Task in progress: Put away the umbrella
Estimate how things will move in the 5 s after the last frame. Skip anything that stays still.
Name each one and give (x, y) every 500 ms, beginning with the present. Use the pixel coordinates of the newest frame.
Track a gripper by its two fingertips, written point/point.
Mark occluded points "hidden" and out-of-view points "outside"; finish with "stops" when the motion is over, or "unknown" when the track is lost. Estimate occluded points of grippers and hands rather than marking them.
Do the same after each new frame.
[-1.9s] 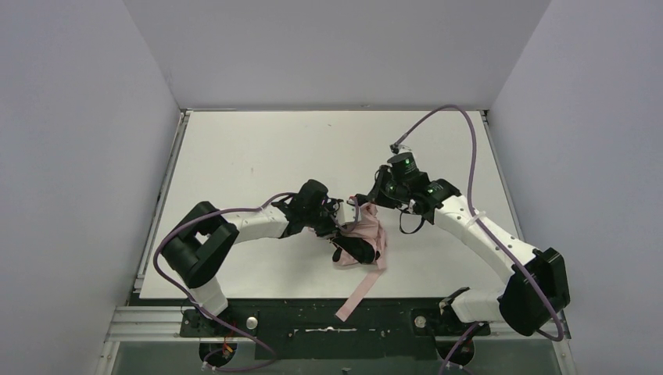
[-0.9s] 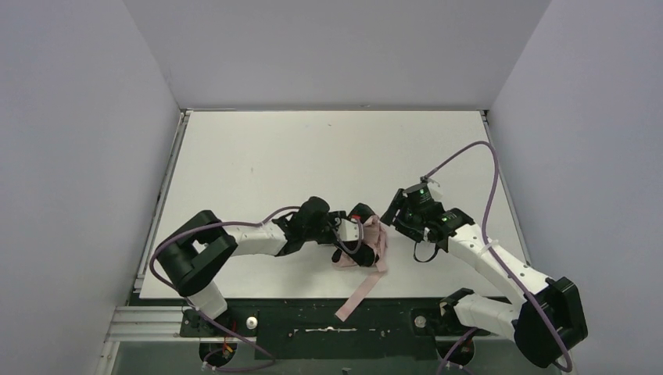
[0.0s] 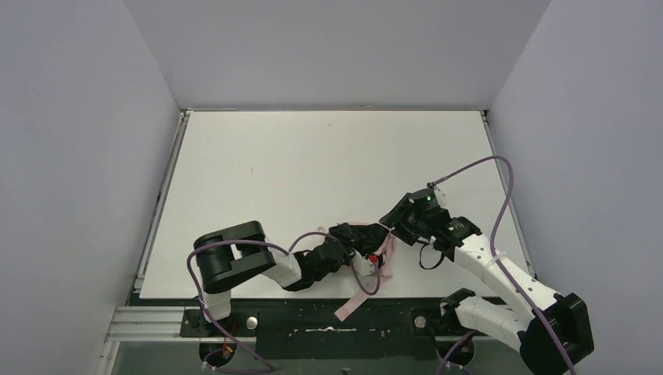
robot's right gripper: (381, 220)/(392, 230) (380, 233)/(389, 242) (392, 222)/(395, 223) (379, 214)/(381, 214) (370, 227)/(372, 226) (377, 238)/(379, 238) (377, 257)/(379, 256) (373, 272)/(380, 270) (386, 234)/(403, 231) (365, 218)/(386, 203) (366, 239)/(376, 217)

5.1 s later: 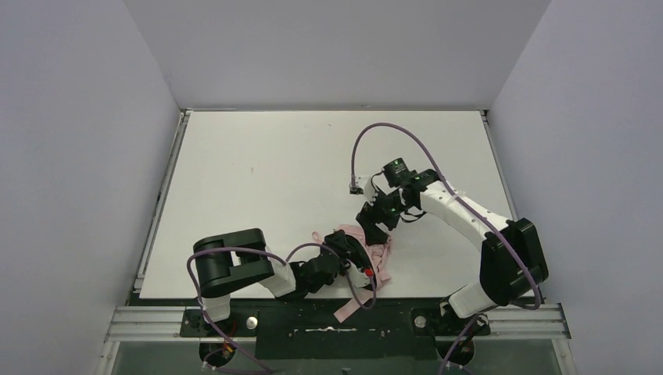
pink and black folding umbrella: (364, 254) (364, 254) (361, 253) (357, 246) (356, 242) (356, 242) (355, 242) (354, 242) (353, 241) (354, 237) (351, 223)
robot's left gripper: (343, 232)/(343, 240) (343, 232)/(343, 239) (338, 229)/(339, 240) (323, 216)/(336, 242) (286, 204)/(312, 226) (296, 186)/(321, 202) (327, 199)/(342, 216) (334, 224)/(346, 241) (338, 227)/(345, 239) (340, 231)/(344, 238) (333, 222)/(338, 228)
robot's right gripper: (367, 243)/(376, 222) (362, 255)/(370, 235) (361, 250)/(365, 242) (362, 243)/(365, 236) (364, 232)/(366, 223) (362, 235)/(363, 225) (362, 235)/(362, 226) (361, 236)/(362, 226) (361, 235)/(362, 225) (360, 234)/(366, 213) (385, 218)/(410, 216)

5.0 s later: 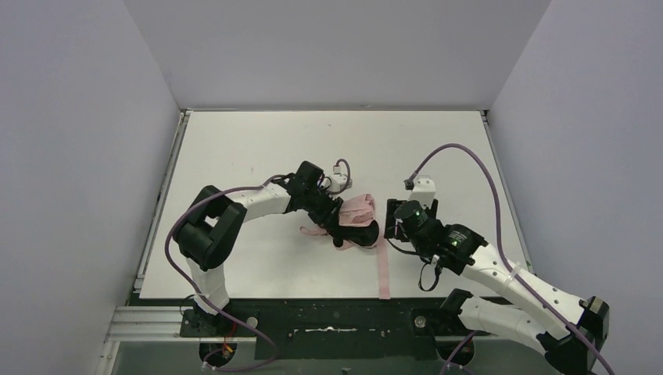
pink and black folding umbrella: (351, 222) (349, 218) (348, 218) (346, 217) (343, 216) (341, 215) (341, 214) stops
robot's left gripper: (333, 222)/(337, 227) (329, 219)/(334, 224) (328, 219)/(334, 224) (328, 218)/(333, 223) (323, 214)/(329, 217) (322, 214)/(329, 217) (321, 214)/(327, 217) (322, 216)/(329, 220) (322, 208)/(328, 212) stops
robot's right gripper: (388, 222)/(413, 222) (382, 245)/(403, 246) (373, 243)/(393, 242) (382, 233)/(384, 233) (380, 244)/(382, 244) (355, 257)/(357, 257) (354, 263)/(356, 263) (361, 267)/(363, 267) (372, 282)/(375, 282) (374, 287)/(376, 286) (376, 286)/(381, 285)

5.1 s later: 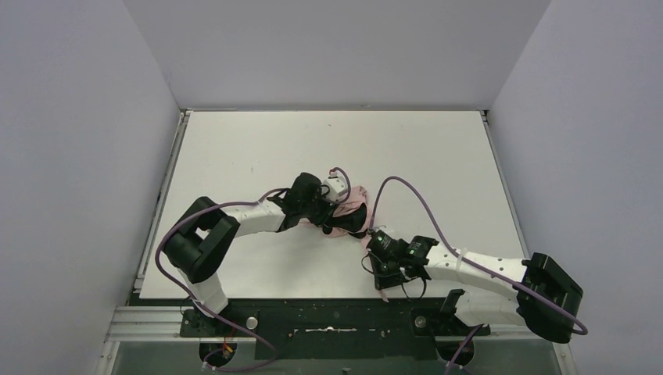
pink and black folding umbrella: (345, 211) (351, 220) (357, 229) (363, 238) (365, 240) (364, 241) (363, 241) (360, 237) (357, 232) stops
robot's left gripper: (325, 209)/(330, 215) (326, 210)/(331, 217) (332, 217)/(335, 225) (341, 226)/(342, 235) (344, 227)/(345, 235) (344, 227)/(345, 235) (339, 220)/(343, 236) (325, 210)/(340, 238) (304, 199)/(324, 223) (329, 193)/(342, 218) (336, 213)/(342, 235)
robot's right gripper: (376, 287)/(381, 286) (369, 280)/(382, 276) (384, 212)/(409, 210) (371, 184)/(389, 170) (371, 221)/(376, 201) (371, 240)/(374, 221) (369, 239)/(370, 231) (369, 237)/(371, 227) (366, 228)/(367, 216) (363, 231)/(364, 219) (361, 233)/(362, 222)

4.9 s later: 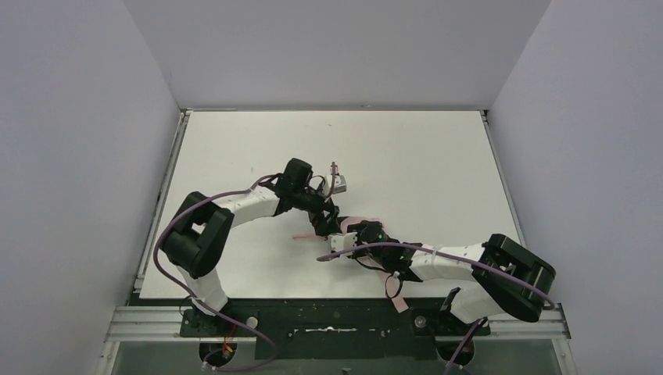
robot's left gripper: (336, 211)/(342, 233) (337, 223)/(342, 241) (339, 231)/(340, 239) (337, 228)/(339, 236) (335, 226)/(337, 234) (335, 226)/(337, 233) (335, 226)/(337, 233) (334, 225)/(337, 232) (334, 224)/(337, 231) (335, 222)/(338, 229) (341, 223)/(344, 232)
robot's right gripper: (361, 233)/(362, 222) (360, 235)/(361, 224) (360, 236)/(361, 224) (357, 232)/(369, 212) (374, 230)/(395, 230) (367, 233)/(384, 237) (370, 239)/(372, 239) (346, 258)/(348, 257) (326, 271)/(327, 270) (342, 252)/(344, 251) (351, 254)/(354, 252)

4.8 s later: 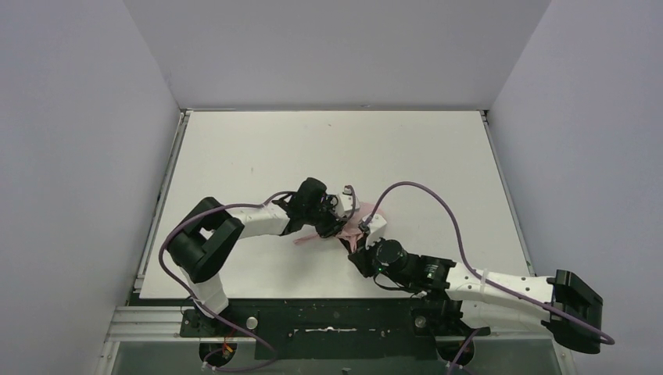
pink and black folding umbrella: (353, 225) (361, 227) (361, 224) (360, 221) (359, 220) (359, 220) (354, 216) (346, 211) (339, 209) stops
robot's left gripper: (338, 221)/(341, 230) (340, 219)/(343, 228) (339, 216)/(343, 225) (338, 214)/(342, 223) (338, 214)/(342, 223) (338, 214)/(342, 223) (335, 211)/(340, 218) (330, 208)/(336, 215) (321, 205)/(327, 211) stops
robot's right gripper: (348, 256)/(350, 254) (359, 253)/(370, 246) (403, 235)/(424, 239) (412, 238)/(432, 249) (415, 245)/(432, 255) (419, 247)/(427, 252) (412, 247)/(415, 248) (385, 264)/(387, 264) (369, 265)/(372, 266) (359, 269)/(362, 270) (374, 265)/(377, 266)

